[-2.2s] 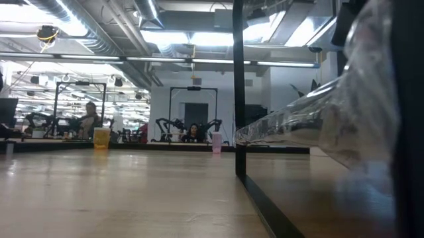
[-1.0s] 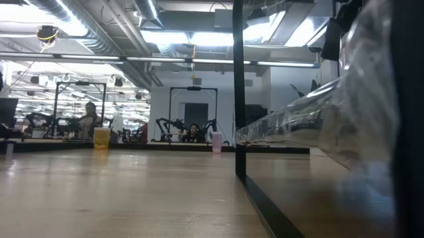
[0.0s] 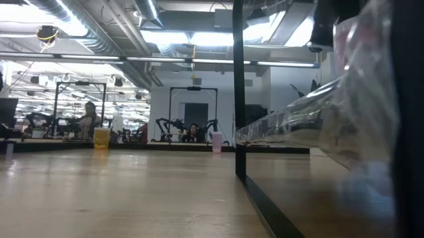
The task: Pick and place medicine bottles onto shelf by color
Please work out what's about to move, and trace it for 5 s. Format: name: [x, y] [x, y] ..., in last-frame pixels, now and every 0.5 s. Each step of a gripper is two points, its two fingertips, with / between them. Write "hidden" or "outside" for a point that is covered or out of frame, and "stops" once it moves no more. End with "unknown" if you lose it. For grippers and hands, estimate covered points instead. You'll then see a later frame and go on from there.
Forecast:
robot's left gripper: outside outside outside [160, 11]/outside [188, 51]/[180, 43] [206, 93]/[201, 90] [212, 113]/[210, 113] [215, 112]/[214, 112] [218, 128]/[218, 129] [217, 133]/[218, 135] [220, 137]/[220, 140]
robot's right gripper: outside/[352, 47] outside/[343, 14] outside/[328, 21] outside outside outside outside/[273, 4] [270, 10]/[275, 15] stops

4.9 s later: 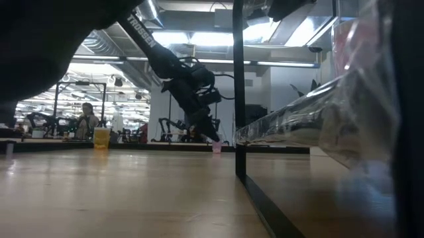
pink medicine bottle: [217, 142] [217, 142] [217, 142] [216, 134] [228, 129] [245, 122] [260, 102] [259, 120] [254, 141] [253, 146] [251, 146]
robot's left gripper: [219, 137]/[219, 140] [221, 137]/[221, 139] [221, 137]/[221, 138] [220, 132]/[220, 133] [233, 120]/[232, 121] [252, 112]/[250, 112] [264, 94]/[263, 94] [266, 106]/[266, 105] [260, 134]/[259, 134] [260, 139]/[260, 140] [258, 140]/[257, 142]
robot's right gripper: [271, 11]/[275, 16] [271, 11]/[275, 16] [271, 11]/[275, 16] [273, 12]/[277, 17] [283, 15]/[286, 21] outside/[302, 6] outside outside stops

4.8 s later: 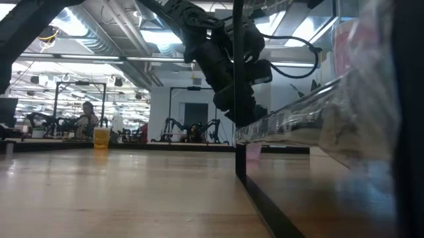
pink medicine bottle: [254, 146] [246, 146] [253, 149] [262, 154] stops
robot's left gripper: [259, 139]/[259, 140] [252, 140]/[252, 144] [257, 136]/[257, 140] [259, 124]/[259, 125] [235, 111]/[234, 111] [210, 55]/[209, 52] [184, 21]/[182, 17] stops
robot's right gripper: outside outside outside outside [318, 4]/[316, 14] [321, 36]/[320, 44] [295, 84]/[293, 87] [299, 125]/[299, 124] [294, 136]/[295, 133] [283, 152]/[287, 149] [271, 158]/[276, 154]

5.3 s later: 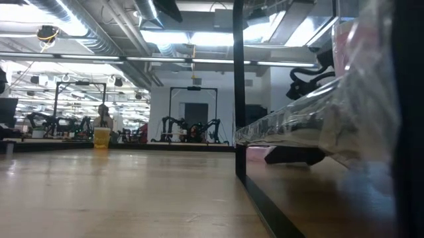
pink medicine bottle: [262, 155] [264, 153] [253, 148] [255, 133] [277, 103] [300, 74] [330, 48] [334, 32] [331, 54] [331, 66] [327, 79]
robot's left gripper: [181, 21]/[179, 17] [178, 23]/[176, 19] [178, 23]/[176, 19] [174, 25]/[171, 21] [172, 26]/[169, 22] [172, 26]/[169, 22] [171, 26]/[169, 22] [169, 13]/[163, 4] [168, 8]/outside stops
robot's right gripper: [267, 156]/[275, 153] [267, 152]/[276, 150] [266, 150]/[272, 149] [249, 128]/[256, 129] [264, 88]/[269, 89] [290, 46]/[293, 53] [341, 13]/[346, 27] outside/[346, 8] [329, 10]/[342, 27] [331, 33]/[345, 48] [321, 53]/[335, 66]

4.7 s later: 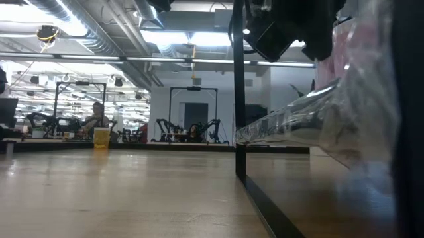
pink medicine bottle: [331, 71] [326, 80] [325, 80] [324, 81] [321, 85] [317, 89] stops
robot's left gripper: [168, 8]/outside [167, 8]/outside [167, 8]/outside [167, 8]/outside [167, 8]/outside [167, 8]/outside [167, 8]/outside [168, 8]/outside [165, 23]/[160, 17] [149, 49]/[153, 46] [127, 84]/[133, 84]
robot's right gripper: [327, 44]/[342, 58] [319, 54]/[334, 67] [320, 50]/[335, 65] [317, 53]/[333, 68] [314, 57]/[329, 71] [311, 53]/[333, 73] [315, 44]/[338, 67] [325, 26]/[349, 52] [279, 18]/[296, 37] [263, 11]/[272, 21] [261, 13]/[270, 16]

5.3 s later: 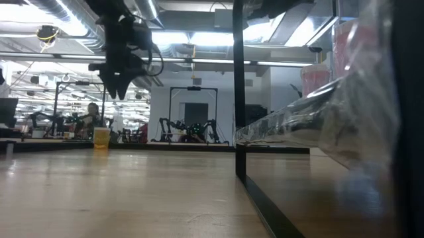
robot's left gripper: [115, 97]/[122, 99] [116, 100]/[123, 102] [117, 100]/[124, 102] [116, 100]/[123, 102] [110, 108]/[124, 111] [97, 118]/[117, 122] [96, 116]/[118, 121] [96, 121]/[119, 126] [96, 121]/[119, 125] [98, 121]/[121, 125] [94, 125]/[118, 130]
robot's right gripper: [261, 11]/[271, 12] outside/[248, 6] stops

